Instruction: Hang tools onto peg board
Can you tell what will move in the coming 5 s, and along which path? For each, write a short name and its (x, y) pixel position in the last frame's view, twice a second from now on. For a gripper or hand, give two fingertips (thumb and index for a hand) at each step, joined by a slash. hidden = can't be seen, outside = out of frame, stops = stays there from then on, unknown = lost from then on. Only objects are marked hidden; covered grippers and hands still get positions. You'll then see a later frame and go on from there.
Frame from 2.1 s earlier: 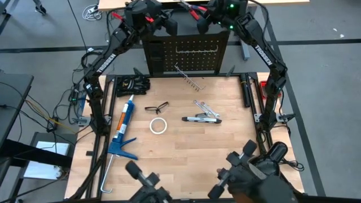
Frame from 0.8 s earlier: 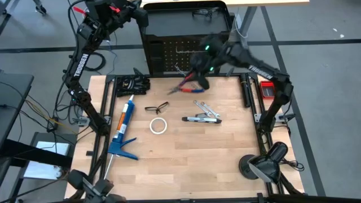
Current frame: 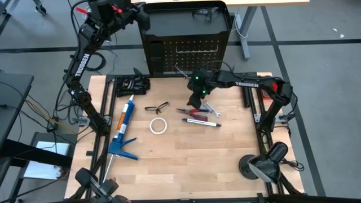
hand on the left: outside (124, 185)/(115, 187) (128, 191)/(120, 190) (129, 194)/(120, 193) (130, 197)/(121, 195) outside outside outside outside (130, 197)/(122, 196) outside
hand on the right: outside outside (237, 187)/(251, 182) (237, 169)/(251, 164) (237, 151)/(250, 147) (238, 140)/(253, 139) (237, 153)/(250, 149) (233, 158)/(246, 152) (229, 163)/(242, 155) (225, 168)/(238, 158) (215, 173)/(230, 161)
robot's left gripper: (144, 3)/(145, 4) (147, 5)/(148, 6) (151, 9)/(152, 9) (153, 17)/(153, 18) (153, 19)/(154, 20) stops
robot's right gripper: (187, 105)/(189, 100) (197, 34)/(201, 24) (211, 2)/outside (209, 12)/(214, 7) outside outside (215, 3)/(219, 3) (210, 2)/(213, 1) (204, 10)/(209, 5) (204, 16)/(207, 11) (194, 15)/(198, 10)

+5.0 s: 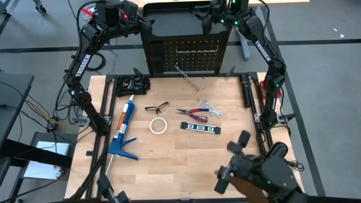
black-framed safety glasses: (205, 11) (204, 10) (192, 21) (187, 27) (187, 28) (186, 29) (185, 29) (185, 29) (186, 27) (183, 20) (183, 52)
hand on the right: (215, 173)/(230, 161) (222, 149)/(237, 146) (214, 175)/(227, 161) (212, 179)/(219, 149) (221, 190)/(222, 162) (222, 196)/(220, 169) (217, 194)/(217, 165) (215, 192)/(214, 165) (215, 191)/(214, 169) outside outside
robot's left gripper: (153, 20)/(154, 21) (154, 21)/(154, 21) (154, 21)/(155, 21) (154, 21)/(155, 21) (154, 21)/(155, 21) (154, 21)/(155, 21) (154, 21)/(155, 22) (154, 21)/(155, 21) (154, 21)/(155, 21) (154, 21)/(155, 22) (128, 11)/(128, 11)
robot's right gripper: (194, 15)/(198, 10) (205, 3)/(210, 0) (195, 17)/(199, 13) (193, 10)/(196, 5) (196, 19)/(198, 16) (195, 30)/(194, 27) (193, 26)/(193, 22) (192, 28)/(192, 24) (191, 30)/(191, 28) (195, 19)/(194, 18) (190, 56)/(190, 55)

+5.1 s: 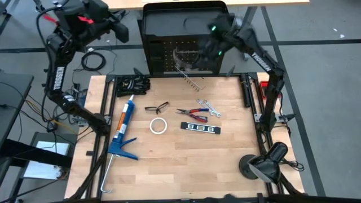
black-framed safety glasses: (183, 60) (178, 96) (176, 115) (187, 146) (193, 159) stops
robot's left gripper: (125, 10)/(125, 11) (134, 31)/(135, 31) (132, 65)/(133, 65) (128, 84)/(128, 84) (131, 86)/(131, 86) (128, 88)/(128, 88) (127, 94)/(127, 94) (135, 103)/(135, 103) (137, 105)/(137, 105) (137, 103)/(137, 104) (138, 99)/(138, 99)
robot's right gripper: (190, 67)/(190, 66) (186, 102)/(186, 101) (180, 122)/(179, 121) (180, 126)/(179, 123) (182, 110)/(183, 107) (201, 104)/(201, 103) (214, 110)/(214, 110) (219, 113)/(219, 113) (220, 125)/(220, 124) stops

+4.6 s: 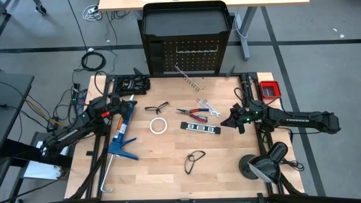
robot's right gripper: (220, 124)/(220, 124) (221, 126)/(221, 125) (222, 126)/(222, 126) (226, 123)/(225, 122) stops

